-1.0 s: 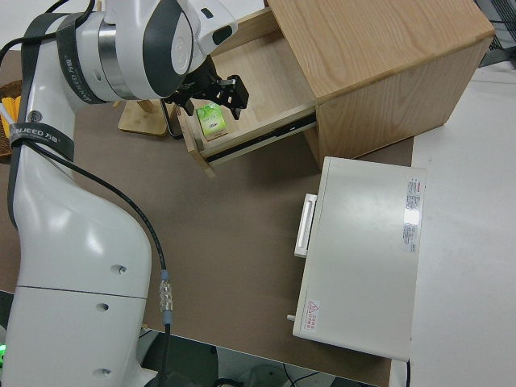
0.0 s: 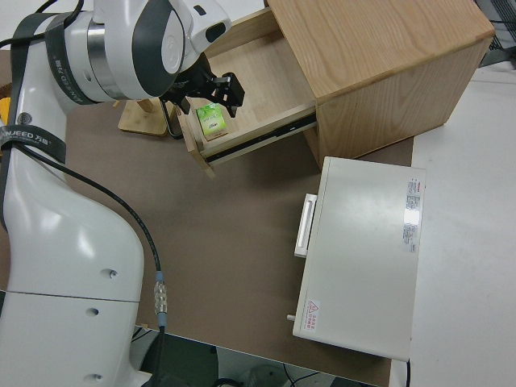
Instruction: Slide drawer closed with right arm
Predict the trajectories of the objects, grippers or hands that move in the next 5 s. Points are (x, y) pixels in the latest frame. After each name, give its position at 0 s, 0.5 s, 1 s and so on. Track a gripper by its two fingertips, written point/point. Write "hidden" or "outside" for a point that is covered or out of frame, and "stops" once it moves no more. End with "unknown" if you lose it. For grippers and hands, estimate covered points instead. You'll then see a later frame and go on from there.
wooden drawer with black handle: (238, 90) (238, 90) (238, 90) (238, 90) (238, 90) (238, 90) (238, 90) (238, 90) (238, 90) (246, 87) (266, 79)
small green packet: (211, 120) (211, 120) (211, 120) (211, 120) (211, 120) (211, 120) (211, 120) (211, 120) (211, 120) (220, 117) (240, 108)
black robot gripper: (187, 113)/(233, 117) (194, 115)/(229, 118) (200, 117)/(222, 119) (206, 119)/(214, 120) (176, 130)/(181, 129) (136, 144)/(141, 141) (120, 150)/(125, 145) (139, 145)/(143, 140) (158, 139)/(162, 134) (176, 133)/(180, 128) (196, 125)/(200, 120)

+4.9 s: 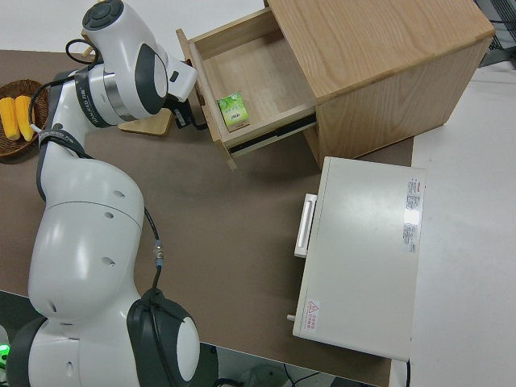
wooden drawer with black handle: (259, 81) (286, 71) (311, 60) (325, 55) (339, 49) (344, 47) stops
small green packet: (233, 111) (260, 100) (284, 90) hidden hidden hidden hidden hidden hidden hidden hidden
black robot gripper: (189, 127)/(193, 123) (216, 117)/(220, 112) (242, 107)/(246, 102) (257, 105)/(261, 100) (273, 103)/(277, 98) (278, 102)/(282, 97) (280, 101)/(284, 96) (264, 100)/(268, 95) (243, 104)/(248, 100) (229, 114)/(234, 112) (215, 124)/(220, 124)

